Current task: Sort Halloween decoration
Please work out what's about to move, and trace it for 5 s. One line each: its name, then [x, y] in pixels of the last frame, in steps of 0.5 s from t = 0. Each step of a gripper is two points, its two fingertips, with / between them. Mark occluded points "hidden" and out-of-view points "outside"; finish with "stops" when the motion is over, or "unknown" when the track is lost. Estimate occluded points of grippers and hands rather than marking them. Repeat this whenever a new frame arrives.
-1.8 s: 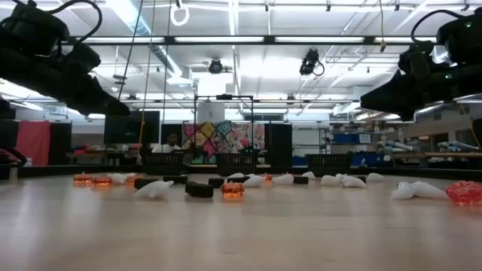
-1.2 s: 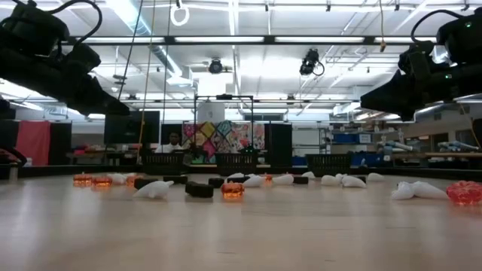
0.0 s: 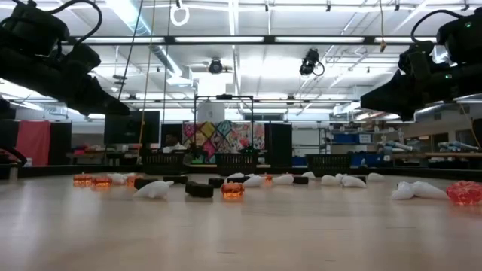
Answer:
robot's left gripper: [127, 114]/[126, 112] [135, 90]/[135, 91] [138, 71]/[138, 64] [138, 60]/[138, 52] [144, 48]/[142, 40] [154, 61]/[152, 50] [159, 91]/[159, 81] [163, 100]/[164, 93] [162, 102]/[163, 94] [160, 107]/[160, 100] [160, 107]/[161, 99]
robot's right gripper: [361, 100]/[361, 105] [360, 98]/[361, 104] [361, 52]/[360, 61] [362, 38]/[359, 49] [329, 56]/[328, 63] [297, 78]/[297, 83] [316, 135]/[315, 133] [301, 160]/[303, 155] [295, 164]/[297, 159] [294, 164]/[295, 161] [309, 178]/[307, 174]

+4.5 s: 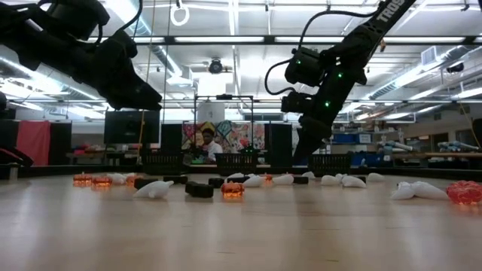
white ghost figurine: [308, 175] [308, 175] hidden hidden hidden [323, 173] [320, 175] hidden hidden hidden hidden
white ghost figurine: [342, 178] [342, 178] [342, 178] [342, 178] [342, 178] [342, 178] [342, 178] [346, 178] [352, 178] [356, 178] [357, 178]
robot's right gripper: [294, 164]/[295, 161] [309, 178]/[307, 174] [310, 180]/[308, 178] [306, 178]/[305, 177] [306, 139]/[306, 137] [312, 133]/[312, 132] [317, 156]/[320, 155] [312, 169]/[322, 166] [308, 176]/[317, 173] [308, 180]/[312, 179] [306, 176]/[309, 176]

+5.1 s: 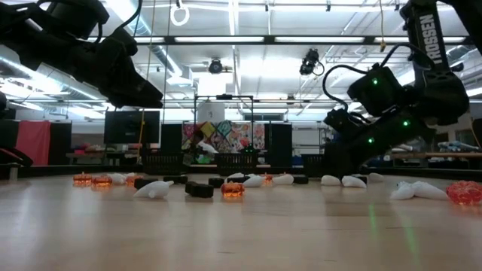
robot's left gripper: [161, 105]/[161, 98] [161, 105]/[161, 98] [161, 105]/[162, 97] [161, 105]/[162, 97] [161, 105]/[162, 97] [161, 105]/[161, 98] [165, 97]/[165, 90] [168, 90]/[168, 84] [170, 83]/[171, 78] [172, 76]/[173, 74] [171, 82]/[172, 77]
robot's right gripper: [306, 174]/[309, 174] [307, 164]/[308, 164] [303, 148]/[305, 148] [301, 141]/[304, 140] [309, 150]/[313, 151] [302, 134]/[307, 134] [329, 150]/[333, 150] [346, 159]/[350, 158] [343, 152]/[345, 152] [340, 146]/[345, 148] [285, 117]/[294, 121]

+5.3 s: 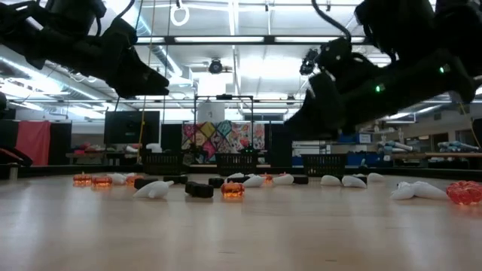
robot's left gripper: [168, 91]/[168, 84] [168, 88]/[166, 80] [168, 88]/[166, 80] [169, 85]/[167, 78] [169, 86]/[167, 78] [169, 86]/[167, 78] [169, 86]/[167, 79] [170, 80]/[168, 76] [173, 71]/[171, 67] stops
robot's right gripper: [275, 137]/[287, 140] [268, 184]/[280, 180] [281, 193]/[285, 190] [279, 188]/[281, 187] [285, 152]/[287, 152] [304, 135]/[307, 134] [309, 144]/[312, 144] [313, 146]/[316, 146] [316, 152]/[321, 154] [298, 126]/[303, 128] [296, 154]/[305, 156]

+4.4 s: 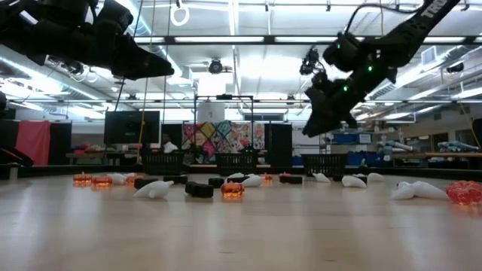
white ghost figurine: [322, 178] [322, 178] [322, 178] [322, 178] [320, 168] [318, 155] [317, 144] hidden hidden hidden hidden
robot's right gripper: [302, 132]/[307, 134] [296, 146]/[302, 148] [311, 166]/[324, 163] [309, 182]/[318, 180] [314, 182]/[317, 181] [308, 165]/[311, 166] [303, 144]/[306, 144] [312, 142]/[316, 143] [312, 142]/[318, 143] [318, 136]/[325, 137] [346, 159]/[361, 161]

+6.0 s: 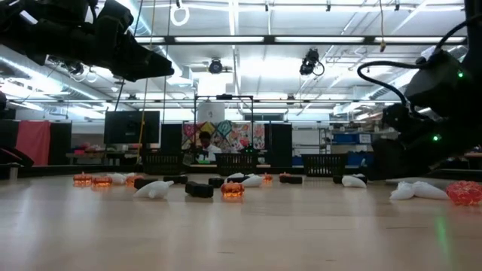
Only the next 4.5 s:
white ghost figurine: [357, 178] [358, 177] [356, 177] [353, 177] [349, 177] stops
robot's left gripper: [173, 71]/[171, 65] [173, 71]/[171, 65] [173, 70]/[171, 65] [173, 70]/[171, 65] [173, 71]/[171, 65] [173, 71]/[171, 66] [172, 74]/[170, 70] [172, 74]/[170, 69] [172, 73]/[169, 69] [182, 78]/[178, 73]
robot's right gripper: [360, 179]/[376, 178] [370, 187]/[378, 185] [370, 186]/[372, 185] [362, 182]/[364, 182] [342, 174]/[343, 173] [310, 152]/[312, 151] [319, 139]/[321, 138] [322, 151]/[326, 151] [314, 131]/[318, 132] [341, 151]/[344, 153]

